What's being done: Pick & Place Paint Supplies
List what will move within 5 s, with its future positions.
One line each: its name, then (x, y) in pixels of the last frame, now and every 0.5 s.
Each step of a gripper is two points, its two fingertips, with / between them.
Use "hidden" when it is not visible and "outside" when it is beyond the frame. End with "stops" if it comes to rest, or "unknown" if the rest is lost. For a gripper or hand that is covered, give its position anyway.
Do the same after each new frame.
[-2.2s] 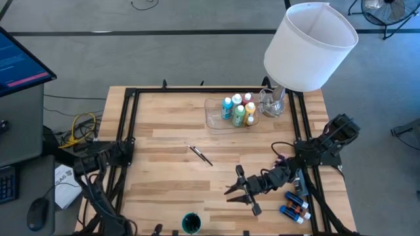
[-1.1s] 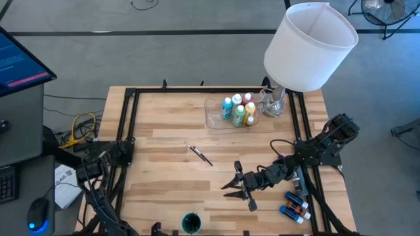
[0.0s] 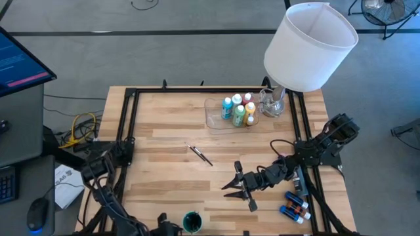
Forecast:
teal cup: (192, 222) (194, 221) (196, 220) (197, 219) (200, 215) (202, 211) (204, 206) (206, 202) (209, 197) stops
robot's left gripper: (183, 232)/outside (184, 226)/outside (188, 220)/(190, 230) (191, 216)/(193, 226) (193, 212)/(196, 222) (195, 209)/(199, 218) (198, 203)/(201, 212) (199, 200)/(203, 208) (201, 196)/(205, 205) (190, 209)/(193, 219) (177, 176)/(180, 185)

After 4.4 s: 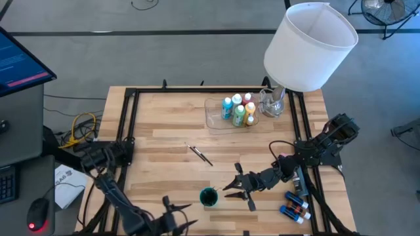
robot's left gripper: (193, 206)/(196, 216) (178, 184)/(182, 194) (172, 146)/(176, 154) (164, 126)/(170, 131) stops
robot's right gripper: (224, 197)/(223, 191) (223, 192)/(222, 187) (215, 164)/(216, 159) (213, 131)/(215, 127) (200, 147)/(202, 142) (199, 145)/(201, 141) (196, 147)/(198, 143) (197, 149)/(199, 145) (198, 148)/(201, 145) (198, 145)/(200, 142) (194, 148)/(196, 145)

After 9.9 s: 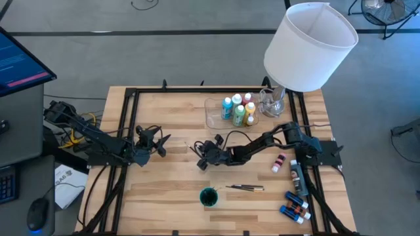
thick black paintbrush: (203, 155) (202, 155) (200, 154) (198, 140) (195, 140) (194, 148) (198, 162) (202, 182) (201, 190) (200, 197) (199, 205)
robot's left gripper: (163, 128)/(168, 133) (163, 128)/(168, 133) (163, 128)/(168, 133) (163, 128)/(168, 134) (163, 129)/(168, 134) (165, 133)/(170, 138) (168, 138)/(172, 144) (169, 148)/(172, 154) (168, 156)/(170, 162) (168, 158)/(171, 164) (169, 161)/(171, 168)
robot's right gripper: (199, 147)/(199, 147) (198, 147)/(198, 147) (193, 146)/(193, 146) (190, 134)/(190, 134) (186, 134)/(186, 134) (184, 142)/(185, 142) (188, 157)/(189, 157) (193, 178)/(193, 178) (185, 191)/(185, 191) (187, 194)/(187, 193) (190, 203)/(190, 203)

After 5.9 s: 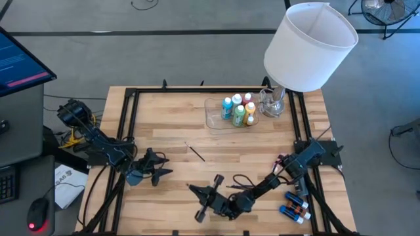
thick black paintbrush: (198, 190) (199, 191) (200, 192) (201, 194) (201, 195) (201, 194) (201, 193) (201, 192) (201, 192) (204, 194) (207, 195)

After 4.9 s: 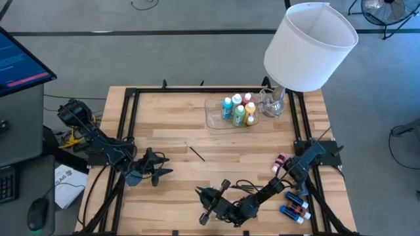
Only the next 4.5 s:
robot's left gripper: (169, 162)/(171, 168) (169, 162)/(171, 169) (171, 166)/(172, 172) (174, 170)/(174, 176) (173, 173)/(173, 180) (171, 179)/(169, 186) (172, 175)/(171, 182) stops
robot's right gripper: (195, 189)/(197, 187) (191, 195)/(192, 193) (194, 203)/(195, 200) (180, 207)/(182, 204) (156, 223)/(157, 209) (155, 217)/(155, 216) (187, 189)/(187, 189) (199, 196)/(199, 196) (206, 194)/(207, 194) (208, 193)/(208, 193)

